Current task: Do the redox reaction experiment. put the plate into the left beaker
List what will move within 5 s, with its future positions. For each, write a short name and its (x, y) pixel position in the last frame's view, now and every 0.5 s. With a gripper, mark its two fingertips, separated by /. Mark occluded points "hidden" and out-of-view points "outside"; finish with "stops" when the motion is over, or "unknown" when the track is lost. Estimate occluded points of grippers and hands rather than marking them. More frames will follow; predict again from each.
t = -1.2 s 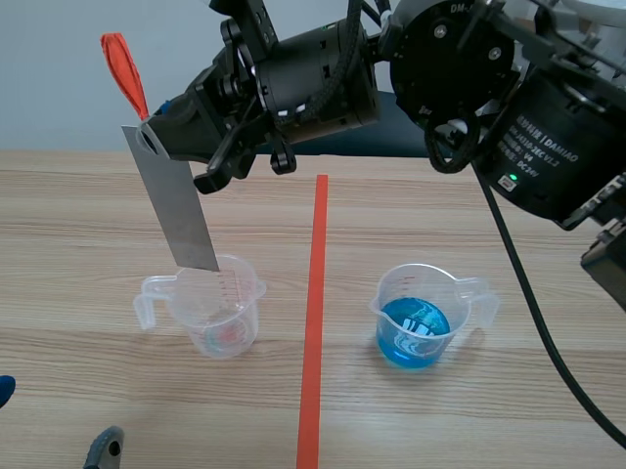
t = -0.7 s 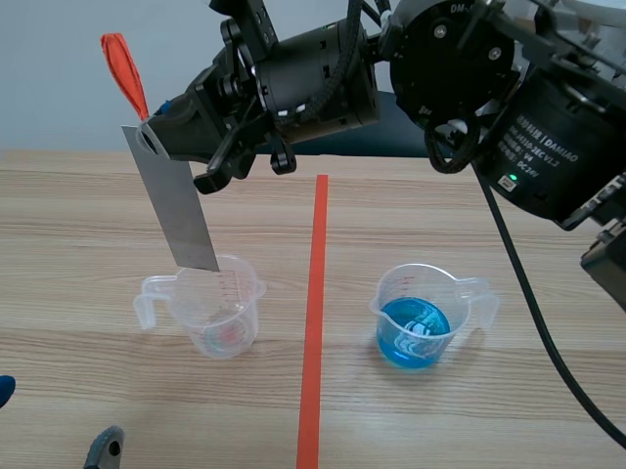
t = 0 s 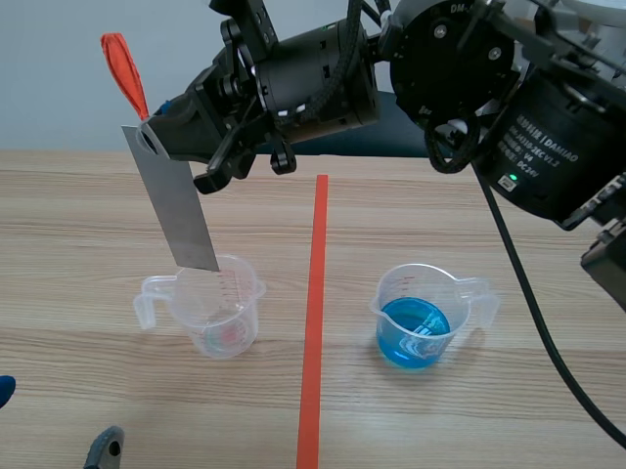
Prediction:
metal plate with red ribbon: (171, 193) (173, 201) (175, 210) (179, 219) (190, 234) (195, 254) (200, 277) (197, 286) (195, 296) stops
robot's right gripper: (151, 133)/(153, 131) (151, 133)/(153, 131) (155, 152)/(157, 150) (154, 155)/(156, 154) (181, 182)/(182, 181) (175, 217)/(176, 216) (185, 235)/(186, 234) (162, 266)/(212, 205) stops

